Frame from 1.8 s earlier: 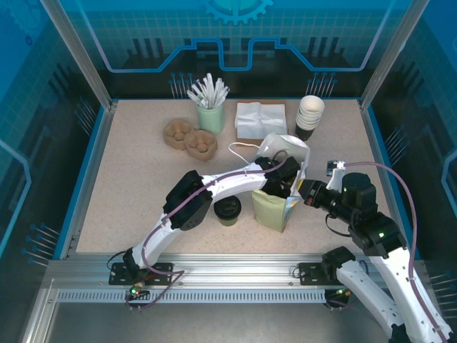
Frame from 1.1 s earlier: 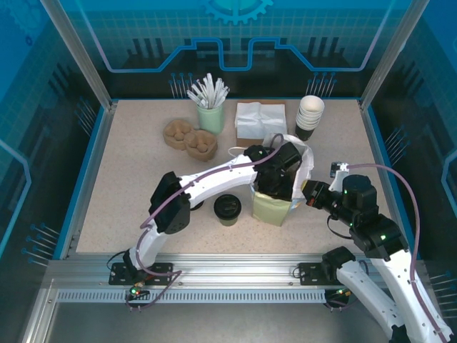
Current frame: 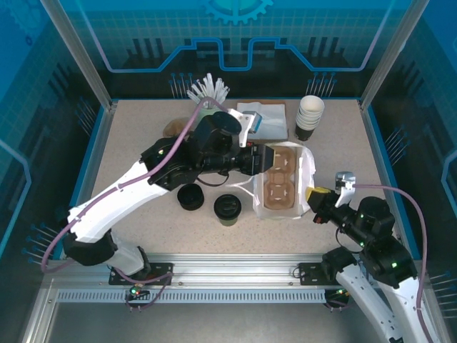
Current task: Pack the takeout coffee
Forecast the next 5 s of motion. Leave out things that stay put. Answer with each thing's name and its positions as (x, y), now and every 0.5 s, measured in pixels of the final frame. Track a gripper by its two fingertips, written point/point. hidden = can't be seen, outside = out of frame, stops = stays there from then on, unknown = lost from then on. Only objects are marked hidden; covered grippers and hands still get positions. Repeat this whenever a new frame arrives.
brown pulp cup carrier: (279, 179) (281, 179) (282, 179) (273, 187) (279, 189) stops
robot's left gripper: (262, 154)/(274, 156) (256, 157)/(268, 160) (249, 152)/(262, 156) (240, 157)/(253, 159) (233, 159)/(247, 162) (210, 176)/(230, 182) (212, 201)/(236, 211) (213, 205)/(237, 213) (215, 203)/(237, 211) stops
robot's right gripper: (308, 188)/(309, 188) (306, 191)/(306, 191) (307, 178)/(307, 178) (302, 171)/(302, 172) (304, 162)/(316, 172) (316, 141)/(332, 146) (315, 135)/(330, 139) stops

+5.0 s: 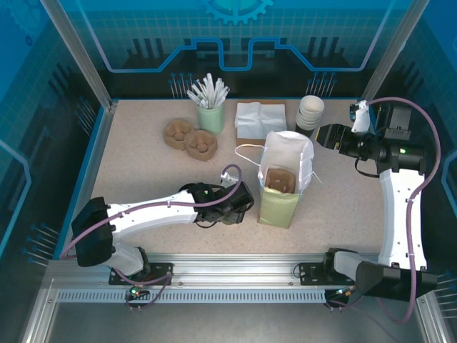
green paper bag with white handles: (284, 179) (284, 179) (284, 179) (284, 179) (284, 179) (284, 179) (284, 179) (283, 178) (278, 176) (274, 174) (265, 173)
brown pulp cup carrier: (279, 189) (279, 189) (279, 189) (279, 189) (279, 189) (279, 189) (279, 189) (278, 188) (276, 186) (274, 184) (267, 182)
green coffee cup with black lid: (228, 210) (228, 210) (228, 209) (223, 195) (216, 183) (218, 175) (220, 172) (220, 167) (220, 157) (219, 147) (222, 146)
robot's left gripper: (217, 203)/(238, 210) (219, 203)/(238, 209) (219, 202)/(237, 207) (209, 188)/(228, 193) (200, 177)/(220, 183) (202, 168)/(222, 175) (204, 165)/(224, 171) (203, 164)/(224, 171) (202, 152)/(222, 161) (199, 142)/(220, 152) (202, 139)/(223, 149)
robot's right gripper: (318, 135)/(331, 139) (317, 133)/(330, 137) (311, 128)/(325, 129) (290, 125)/(301, 119) (286, 131)/(296, 122) (286, 137)/(292, 130) (286, 140)/(291, 133) (288, 136)/(288, 136) (280, 130)/(280, 129) (277, 132)/(278, 132) (270, 133)/(271, 133)

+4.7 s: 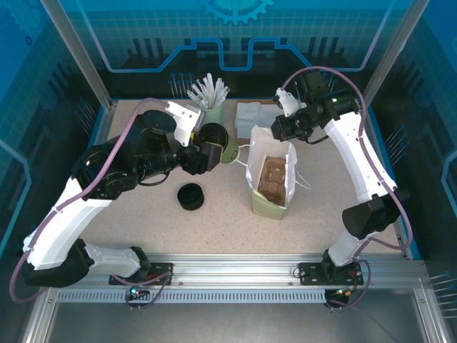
green paper bag with white handles: (272, 173) (261, 173) (249, 174) (243, 176) (241, 179) (240, 181) (242, 181) stops
brown pulp cup carrier: (273, 183) (262, 181) (252, 180) (247, 184) stops
green coffee cup with black lid: (218, 143) (224, 148) (229, 153) (237, 161) (244, 167) (247, 170) stops
robot's left gripper: (198, 137)/(219, 148) (203, 137)/(224, 148) (209, 145)/(229, 156) (219, 154)/(237, 165) (229, 161)/(247, 173) (237, 162)/(255, 173) (234, 163)/(252, 173) (232, 163)/(250, 171) (230, 164)/(249, 171) (234, 165)/(253, 171) (235, 165)/(254, 171)
robot's right gripper: (273, 135)/(274, 135) (269, 131)/(270, 131) (260, 137)/(260, 137) (252, 141)/(252, 140) (248, 142)/(249, 142) (247, 143)/(247, 143) (246, 145)/(246, 145) (249, 147)/(250, 147) stops

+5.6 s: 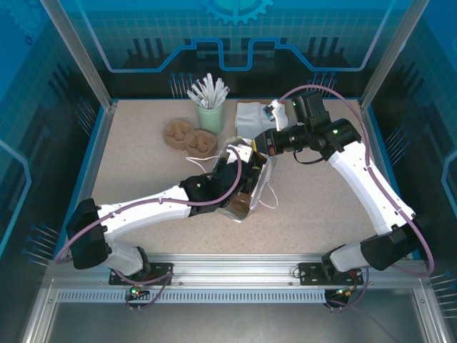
robot's left gripper: (235, 163)/(254, 169) (237, 162)/(256, 168) (237, 162)/(256, 167) (238, 164)/(257, 169) (238, 163)/(256, 169) (240, 165)/(258, 171) (238, 166)/(256, 172) (236, 169)/(254, 176) (238, 170)/(255, 177) (241, 172)/(258, 178) (245, 172)/(262, 179)
robot's right gripper: (253, 146)/(253, 146) (253, 145)/(253, 145) (253, 144)/(253, 144) (252, 139)/(253, 139) (251, 141)/(251, 140) (250, 142)/(250, 142) (249, 143)/(249, 143) (251, 145)/(252, 145) (253, 145)/(254, 145) (257, 146)/(259, 146) (267, 141)/(275, 141)

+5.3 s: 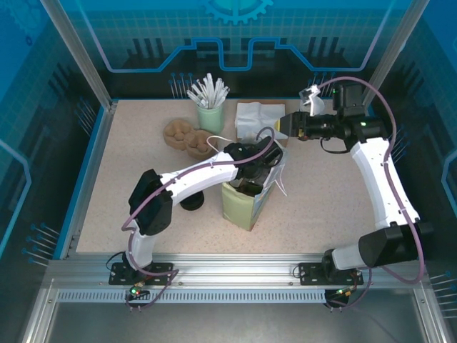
green paper bag with white handles: (253, 184) (254, 184) (255, 184) (256, 184) (255, 184) (254, 184) (253, 184) (257, 182) (260, 179) stops
brown pulp cup carrier: (251, 193) (252, 192) (252, 192) (253, 193) (253, 193) (252, 194) (251, 194) (255, 191) (259, 189) stops
green coffee cup with black lid: (249, 186) (252, 184) (252, 185) (254, 185) (254, 186) (254, 186) (253, 185) (257, 182) (260, 178) stops
robot's left gripper: (248, 172)/(265, 179) (250, 171)/(267, 178) (250, 172)/(267, 178) (251, 173)/(268, 179) (249, 173)/(269, 179) (244, 173)/(267, 179) (241, 174)/(264, 179) (247, 174)/(270, 177) (244, 171)/(268, 175) (249, 165)/(274, 169) (247, 156)/(273, 159)
robot's right gripper: (276, 126)/(284, 128) (300, 136)/(310, 143) (300, 155)/(309, 164) (289, 163)/(299, 171) (284, 164)/(295, 172) (283, 161)/(294, 169) (280, 163)/(292, 169) (279, 170)/(282, 171) (285, 166)/(286, 166) stops

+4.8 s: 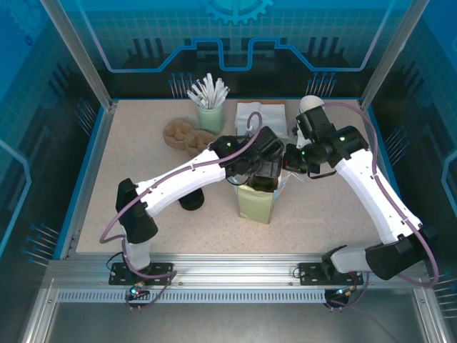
green paper bag with white handles: (261, 179) (256, 177) (249, 173) stops
brown pulp cup carrier: (259, 188) (256, 187) (249, 184) stops
green coffee cup with black lid: (264, 180) (260, 173) (252, 170) (248, 168) stops
robot's left gripper: (248, 163)/(274, 166) (241, 139)/(268, 140) (202, 120)/(229, 120) (177, 124)/(206, 125) (157, 124)/(185, 118) (167, 105)/(187, 97) (178, 93)/(192, 86) (191, 77)/(205, 74) (199, 79)/(212, 80) (204, 80)/(212, 81) (208, 82)/(212, 82)
robot's right gripper: (285, 166)/(286, 167) (279, 164)/(279, 164) (269, 161)/(270, 161) (262, 155)/(271, 157) (274, 146)/(286, 146) (285, 138)/(295, 136) (286, 140)/(296, 138) (284, 137)/(294, 135) (280, 138)/(289, 136) stops

